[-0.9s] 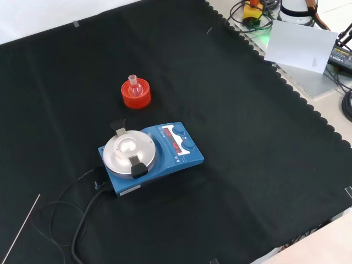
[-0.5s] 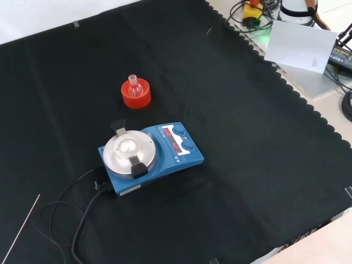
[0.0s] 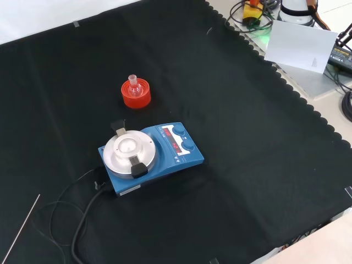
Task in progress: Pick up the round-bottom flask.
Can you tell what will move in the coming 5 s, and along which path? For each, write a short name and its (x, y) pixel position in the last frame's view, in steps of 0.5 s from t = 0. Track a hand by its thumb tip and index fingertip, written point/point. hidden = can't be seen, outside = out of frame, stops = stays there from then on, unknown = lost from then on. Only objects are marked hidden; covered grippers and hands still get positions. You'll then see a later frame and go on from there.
white robot hand: outside outside outside outside (160, 13)/(129, 7) (154, 24)/(124, 18) (151, 31)/(122, 27) (150, 36)/(121, 33) (149, 48)/(122, 46) (148, 58)/(121, 56) (146, 64)/(120, 62)

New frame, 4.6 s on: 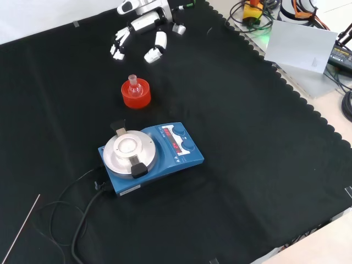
white robot hand: (147, 59)/(120, 57) (146, 65)/(120, 63) (145, 71)/(119, 68) (143, 75)/(119, 73) (142, 78)/(120, 76) (141, 78)/(121, 77) (140, 79)/(122, 77) (140, 79)/(122, 78) (140, 80)/(122, 78) stops

